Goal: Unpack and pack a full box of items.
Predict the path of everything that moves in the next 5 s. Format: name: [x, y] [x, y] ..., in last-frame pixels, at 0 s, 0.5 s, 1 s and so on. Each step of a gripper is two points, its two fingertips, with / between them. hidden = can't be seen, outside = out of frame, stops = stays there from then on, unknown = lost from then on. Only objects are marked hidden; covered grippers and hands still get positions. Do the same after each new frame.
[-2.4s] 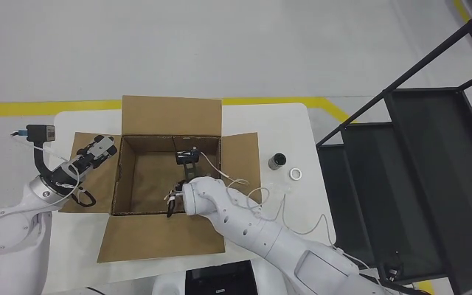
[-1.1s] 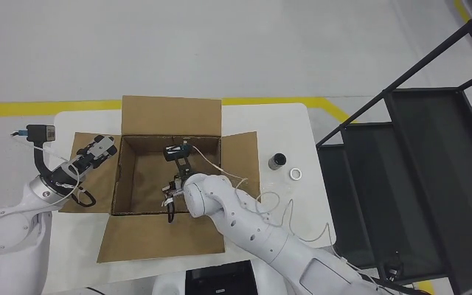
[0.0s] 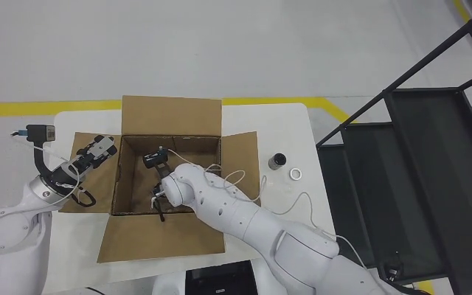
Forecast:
small metal pipe fitting: hidden hidden hidden [139, 207] [148, 189] [148, 189] [148, 189] [148, 189] hidden hidden hidden
robot's left gripper: [114, 139]/[111, 140] [114, 139]/[111, 140] [114, 139]/[111, 140] [114, 139]/[111, 140] [114, 139]/[111, 140] [111, 137]/[108, 137] [84, 141]/[92, 137] [94, 142]/[99, 140] [98, 142]/[103, 141] stops
robot's right gripper: [149, 194]/[182, 179] [162, 186]/[171, 182] [152, 176]/[161, 173] [171, 171]/[171, 171] [165, 171]/[165, 171] [152, 180]/[156, 175] [138, 194]/[162, 160] [137, 199]/[161, 164] [140, 206]/[154, 166] [138, 208]/[150, 168] [141, 211]/[152, 170]

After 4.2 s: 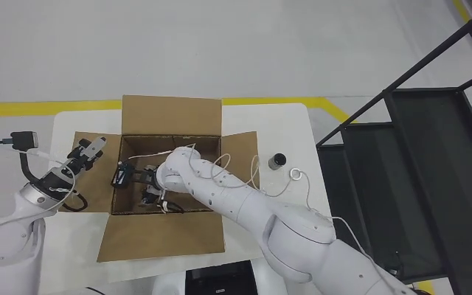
robot's right gripper: [140, 209]/[152, 169] [138, 208]/[150, 168] [142, 211]/[152, 171] [142, 205]/[149, 179] [151, 188]/[151, 187] [157, 177]/[158, 177] [162, 183]/[166, 173] [153, 201]/[165, 163] [155, 193]/[161, 176] [148, 178]/[149, 177] [148, 172]/[148, 171]

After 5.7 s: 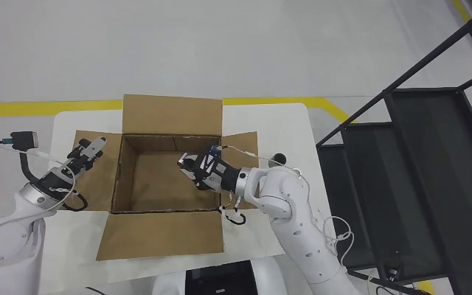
small metal pipe fitting: [182, 159] [182, 159] [185, 156] [268, 169] [308, 206] [302, 204] stops
robot's left gripper: [98, 142]/[103, 141] [98, 142]/[103, 141] [98, 142]/[103, 141] [98, 142]/[103, 141] [98, 142]/[103, 141] [98, 142]/[103, 141] [98, 142]/[103, 141] [98, 142]/[103, 141] [98, 142]/[103, 141] [59, 153]/[65, 144] [60, 154]/[66, 145]
robot's right gripper: [182, 168]/[183, 167] [182, 168]/[183, 167] [185, 165]/[185, 164] [267, 176]/[268, 174] [306, 211]/[307, 210] [300, 204]/[301, 203] [296, 205]/[303, 200] [287, 204]/[318, 185] [271, 167]/[285, 166] [265, 153]/[268, 161] [265, 153]/[269, 161]

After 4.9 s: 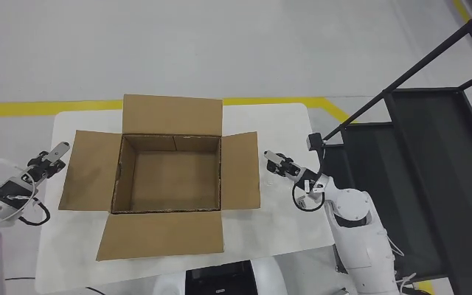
small metal pipe fitting: [302, 202] [302, 202] [302, 202] [302, 202] [302, 202] [302, 202] [308, 194] [303, 168] [235, 162] [198, 170] [198, 193]
robot's right gripper: [266, 153]/[269, 161] [288, 172]/[301, 172] [294, 217]/[319, 200] [293, 216]/[319, 200] [281, 212]/[309, 195] [289, 208]/[308, 198] [299, 201]/[300, 200] [305, 171]/[306, 170] [235, 169]/[236, 168] [199, 176]/[200, 175] [191, 195]/[205, 166]

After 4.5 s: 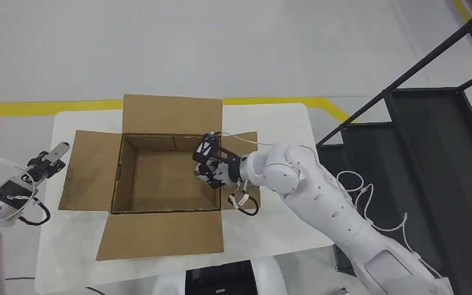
small metal pipe fitting: [198, 170] [198, 193] [200, 203] stops
white tape roll: hidden hidden [296, 174] [296, 174] [296, 174] [297, 170] [300, 160] [302, 150] [240, 160] [187, 178] hidden
robot's right gripper: [199, 176]/[200, 175] [191, 195]/[205, 166] [269, 169]/[285, 144] [288, 178]/[314, 163] [291, 173]/[313, 170] [293, 172]/[304, 171] [293, 172]/[300, 172] [305, 149]/[305, 149] [245, 150]/[245, 150] [191, 173]/[191, 172] [169, 186]/[187, 162]

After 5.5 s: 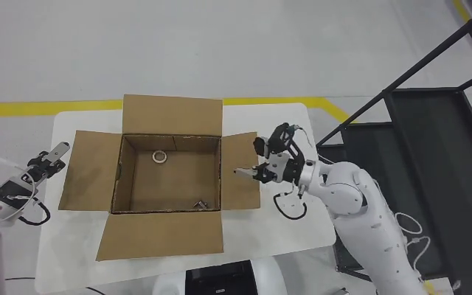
gray cylinder with black top: hidden hidden [279, 160] [284, 155] [288, 150] [242, 156] [201, 168] [193, 170] hidden hidden hidden
robot's right gripper: [234, 175]/[255, 143] [280, 157]/[309, 144] [265, 165]/[294, 153] [265, 163]/[287, 154] [283, 148]/[295, 144] [241, 154]/[252, 139] [189, 178]/[198, 162] [189, 178]/[198, 162] [167, 174]/[173, 158] [159, 177]/[162, 162] [154, 189]/[161, 150]

